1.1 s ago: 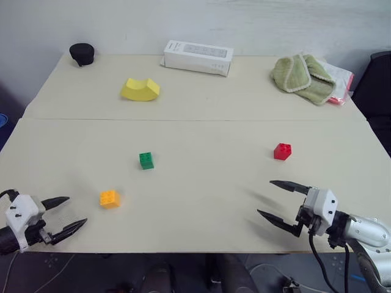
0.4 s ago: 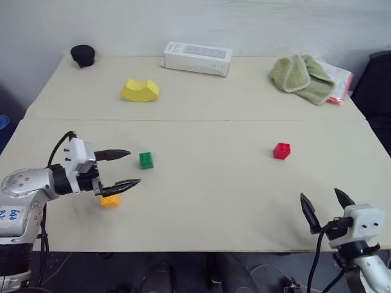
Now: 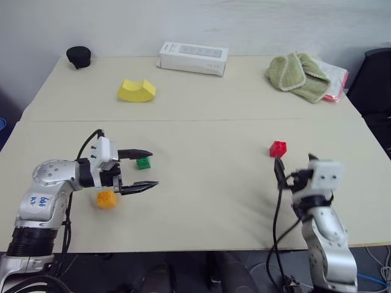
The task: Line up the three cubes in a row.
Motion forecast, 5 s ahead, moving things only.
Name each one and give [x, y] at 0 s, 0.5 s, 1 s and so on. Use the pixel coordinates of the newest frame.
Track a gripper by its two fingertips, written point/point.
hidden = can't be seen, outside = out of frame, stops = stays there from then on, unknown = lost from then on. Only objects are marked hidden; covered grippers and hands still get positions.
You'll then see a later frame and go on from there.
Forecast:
red cube: [278, 149] [278, 148] [244, 151] [231, 175] [229, 185] [227, 190] stops
green cube: [143, 161] [141, 161] [141, 161] [146, 159] [149, 158] [152, 157] [151, 158] [160, 162] [187, 182] [196, 189] [194, 189]
orange cube: [107, 199] [105, 201] [105, 200] [109, 198] [112, 195] [116, 193] [114, 194] [115, 194] [116, 194] hidden [116, 193]
left gripper: [153, 154]/[159, 183] [159, 157]/[165, 186] [152, 154]/[161, 182] [123, 165]/[135, 188] [86, 176]/[103, 193] [83, 171]/[100, 186] [144, 144]/[150, 164] [160, 155]/[163, 167] [190, 174]/[188, 188] [198, 178]/[196, 194] [176, 165]/[176, 192]
right gripper: [309, 153]/[277, 156] [288, 144]/[271, 145] [247, 144]/[237, 156] [242, 163]/[234, 183] [253, 168]/[244, 195] [259, 169]/[249, 199] [252, 163]/[242, 194] [257, 165]/[245, 196] [262, 171]/[253, 203] [262, 174]/[253, 206] [259, 172]/[250, 204]

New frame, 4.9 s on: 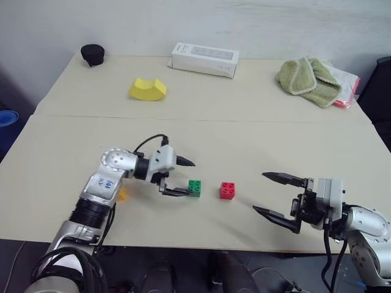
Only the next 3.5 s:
orange cube: [117, 193] [112, 195] [118, 192] [112, 196] [141, 191] [151, 192] [156, 193] [158, 193]
left gripper: [195, 165]/[192, 193] [100, 164]/[111, 186] [85, 180]/[97, 203] [114, 187]/[119, 206] [145, 183]/[147, 200] [150, 183]/[150, 203] [145, 181]/[146, 207] [111, 184]/[114, 212]
right gripper: [261, 174]/[252, 206] [250, 165]/[241, 198] [230, 161]/[225, 197] [239, 161]/[231, 195] [243, 163]/[233, 196] [246, 167]/[237, 200] [251, 172]/[242, 205] [274, 179]/[266, 213]

